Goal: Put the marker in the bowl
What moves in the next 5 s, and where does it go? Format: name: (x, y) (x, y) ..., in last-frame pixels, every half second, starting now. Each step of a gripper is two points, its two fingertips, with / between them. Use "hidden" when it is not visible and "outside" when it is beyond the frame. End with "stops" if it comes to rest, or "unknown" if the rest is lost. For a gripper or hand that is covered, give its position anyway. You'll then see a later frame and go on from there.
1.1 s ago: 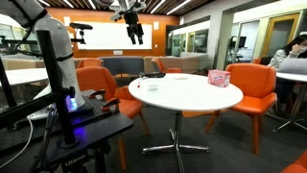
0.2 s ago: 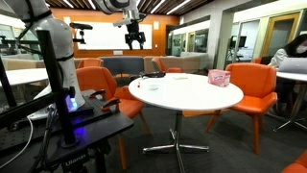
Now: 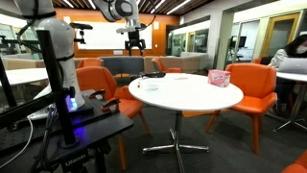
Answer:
white marker with red cap: (139, 85) (139, 85) (139, 85) (139, 85) (138, 85) (138, 84) (138, 81) (143, 73) (147, 76) (151, 79) (155, 82)
gripper: (142, 56)/(131, 56) (144, 69)/(134, 70) (142, 76)/(132, 77) (144, 81)/(134, 82) (142, 84)/(134, 85) (139, 84)/(136, 85) (139, 81)/(137, 81) (144, 72)/(142, 72) (151, 71)/(149, 71) (153, 73)/(151, 73) (157, 71)/(149, 72)

